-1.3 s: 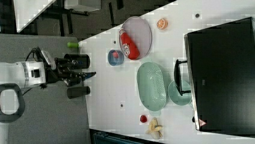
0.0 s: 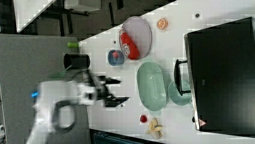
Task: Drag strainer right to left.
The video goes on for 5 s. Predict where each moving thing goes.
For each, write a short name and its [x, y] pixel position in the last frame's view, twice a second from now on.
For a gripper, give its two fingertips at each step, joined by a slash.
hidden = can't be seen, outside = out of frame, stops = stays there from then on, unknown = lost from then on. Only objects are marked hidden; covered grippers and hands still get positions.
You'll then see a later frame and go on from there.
green oval strainer: [152, 86] [152, 86] [150, 87] [145, 87] [141, 88] [135, 89] [128, 87] [122, 86] [117, 86] [111, 86] [109, 86]
black robot gripper: [121, 82]/[130, 98] [134, 76]/[140, 92] [140, 72]/[144, 88] [138, 76]/[141, 91] [135, 79]/[138, 94] [130, 81]/[132, 95] [124, 78]/[125, 92] [118, 76]/[119, 89] [114, 76]/[114, 89] [109, 77]/[110, 89] [100, 78]/[101, 92]

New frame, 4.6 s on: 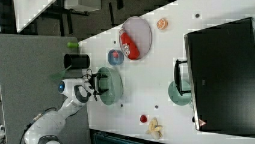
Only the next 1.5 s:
black robot gripper: [108, 77]/[109, 89] [96, 79]/[97, 93] [84, 81]/[86, 96] [74, 83]/[76, 98]

